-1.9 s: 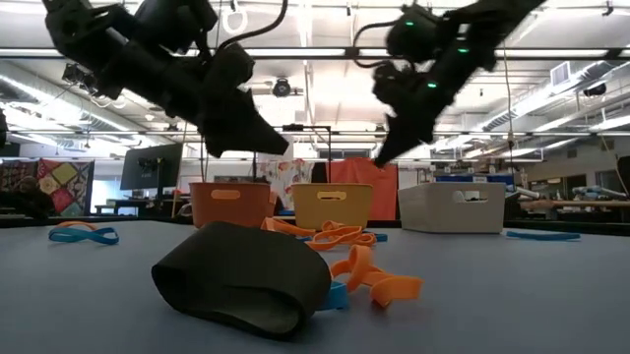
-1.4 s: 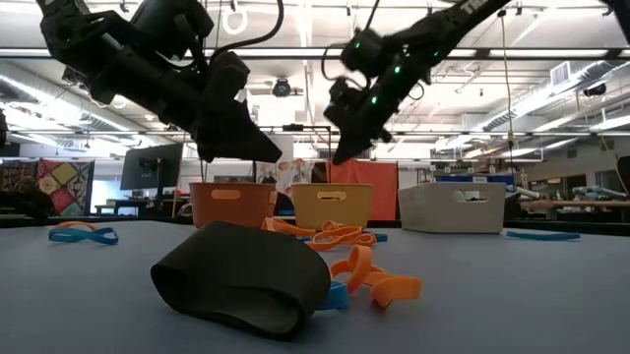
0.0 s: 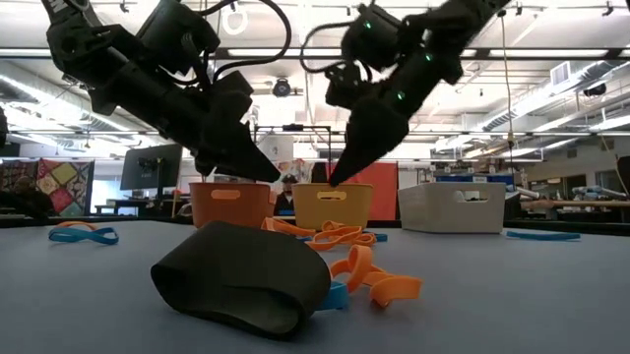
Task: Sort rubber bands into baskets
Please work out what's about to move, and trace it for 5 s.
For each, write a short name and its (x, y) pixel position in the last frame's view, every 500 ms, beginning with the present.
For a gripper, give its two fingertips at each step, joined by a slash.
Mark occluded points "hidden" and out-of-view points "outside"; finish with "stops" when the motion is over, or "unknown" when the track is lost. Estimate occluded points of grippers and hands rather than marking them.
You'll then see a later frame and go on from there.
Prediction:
orange rubber band: (336, 227) (336, 227) (336, 227) (327, 203) (323, 184) (318, 168) (316, 156) (326, 162) hidden hidden hidden
robot's left gripper: (276, 179)/(279, 177) (278, 175)/(282, 173) (280, 173)/(283, 170) (293, 173)/(296, 171) (313, 166)/(316, 164) (297, 184)/(301, 183) (310, 172)/(312, 171) (311, 171)/(314, 169) (307, 180)/(309, 178) (254, 169)/(257, 167) (140, 201)/(142, 200)
robot's right gripper: (331, 186)/(331, 187) (346, 223)/(345, 221) (341, 236)/(341, 235) (334, 199)/(334, 199) (329, 172)/(329, 172) (323, 164)/(323, 164) (322, 161)/(322, 161) (331, 152)/(331, 152) (338, 168)/(344, 169) (343, 150)/(350, 152) (390, 136)/(390, 144)

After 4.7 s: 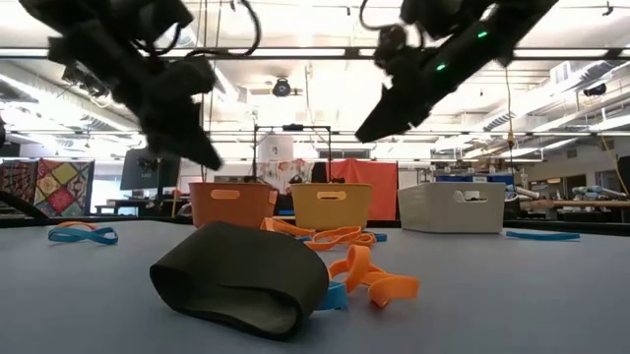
orange rubber band: (76, 229) (75, 229) (74, 229) (41, 228) (113, 227) (114, 228) (114, 228) (116, 228) (194, 201) (250, 148) (320, 83)
robot's left gripper: (216, 169)/(219, 167) (106, 210)/(108, 210) (68, 226)/(69, 227) (66, 235)/(66, 235) (195, 169)/(195, 169) (150, 196)/(150, 196) (127, 217)/(134, 215) (135, 231)/(137, 230) (202, 171)/(202, 171) (268, 120)/(268, 120) (341, 36)/(341, 35)
robot's right gripper: (359, 136)/(363, 140) (410, 147)/(407, 155) (417, 147)/(413, 153) (412, 142)/(409, 149) (404, 128)/(401, 138) (403, 126)/(400, 136) (403, 126)/(400, 137) (403, 126)/(400, 137) (397, 118)/(395, 130) (376, 68)/(372, 80) (361, 73)/(360, 81)

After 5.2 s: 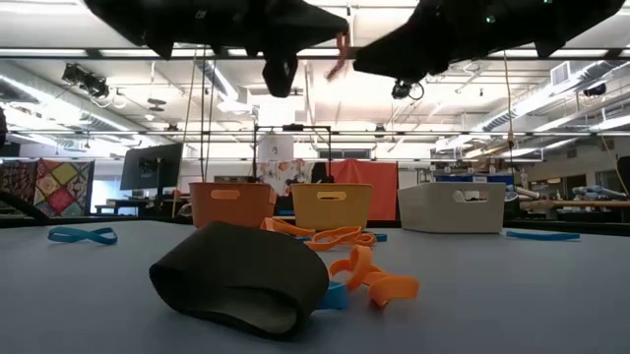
orange rubber band: (339, 56) (334, 71) (333, 62) (326, 88) (329, 126) (332, 164) hidden hidden hidden hidden hidden
robot's left gripper: (346, 27)/(346, 27) (346, 36)/(346, 36) (347, 31)/(347, 31) (336, 70)/(336, 68) (296, 152)/(300, 148) (265, 191)/(269, 186) (268, 185)/(273, 179) (272, 210)/(277, 204) (272, 212)/(277, 207) (270, 214)/(275, 208) (275, 226)/(281, 221)
robot's right gripper: (355, 58)/(353, 67) (350, 52)/(347, 60) (329, 66)/(328, 72) (324, 81)/(324, 82) (325, 136)/(325, 136) (322, 180)/(328, 180) (331, 164)/(346, 165) (342, 170)/(347, 156) (334, 165)/(337, 149) (348, 175)/(354, 161) (341, 174)/(346, 162)

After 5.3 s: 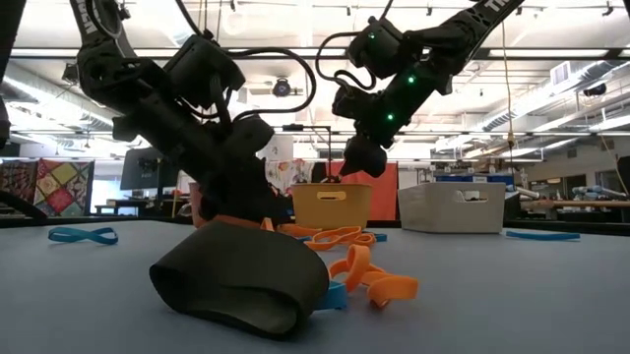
yellow basket: (332, 206) (331, 200) (348, 206) (348, 206) (348, 206) (349, 205) (349, 205) (349, 205) (327, 205) (336, 206) (343, 206)
robot's left gripper: (283, 226)/(288, 222) (298, 205)/(298, 205) (315, 180)/(316, 179) (299, 204)/(300, 203) (300, 202)/(301, 202) (302, 200)/(303, 200) (299, 205)/(300, 204) (297, 207)/(298, 206) (297, 206)/(298, 206) (290, 215)/(290, 215) (288, 216)/(289, 216)
robot's right gripper: (342, 173)/(347, 161) (343, 184)/(349, 175) (336, 167)/(342, 157) (381, 174)/(382, 166) (384, 196)/(385, 194) (375, 172)/(375, 172) (388, 156)/(390, 157) (383, 197)/(385, 196) (344, 186)/(344, 186) (343, 185)/(343, 184) (341, 181)/(341, 178)

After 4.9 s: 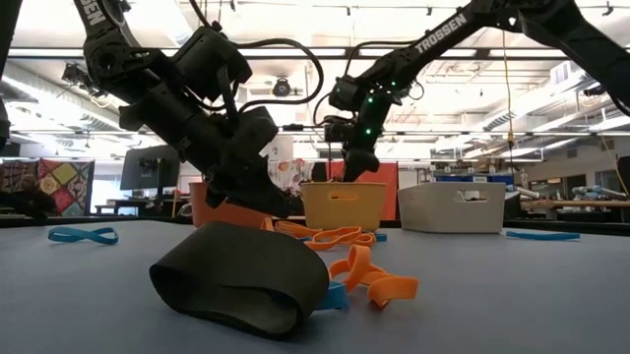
orange rubber band: (334, 238) (334, 238) (334, 238) (334, 238) (335, 239) (336, 237) (334, 168) hidden hidden hidden hidden
robot's left gripper: (288, 216)/(289, 216) (292, 209)/(293, 208) (289, 202)/(290, 202) (293, 192)/(293, 192) (291, 193)/(291, 193) (290, 194)/(291, 193) (290, 193)/(291, 193) (291, 193)/(291, 193) (290, 196)/(291, 196) stops
robot's right gripper: (342, 185)/(341, 183) (334, 151)/(335, 156) (336, 158)/(335, 162) (332, 187)/(330, 192) (336, 233)/(335, 235) (342, 235)/(342, 235) (333, 154)/(333, 155) (347, 156)/(349, 156) (348, 163)/(358, 163) (327, 156)/(331, 162) (364, 179)/(360, 187)

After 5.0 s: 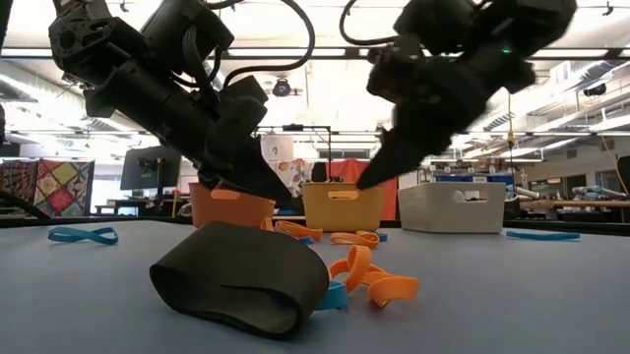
orange rubber band: (354, 239) (354, 239) (356, 240) (340, 168) (329, 137) (342, 173) hidden hidden hidden hidden hidden
robot's left gripper: (289, 199)/(290, 198) (289, 197)/(291, 197) (289, 198)/(291, 197) (289, 196)/(290, 196) (289, 196)/(290, 196) (287, 194)/(290, 194) (268, 221)/(268, 222) (263, 221)/(259, 226) (274, 211)/(250, 237) (286, 229)/(272, 247) (287, 240)/(274, 254)
robot's right gripper: (364, 179)/(360, 187) (367, 241)/(362, 241) (364, 237)/(364, 237) (341, 143)/(341, 143) (347, 141)/(347, 142) (347, 160)/(354, 163) (330, 151)/(335, 161) (329, 148)/(333, 157) (348, 173)/(349, 180) stops

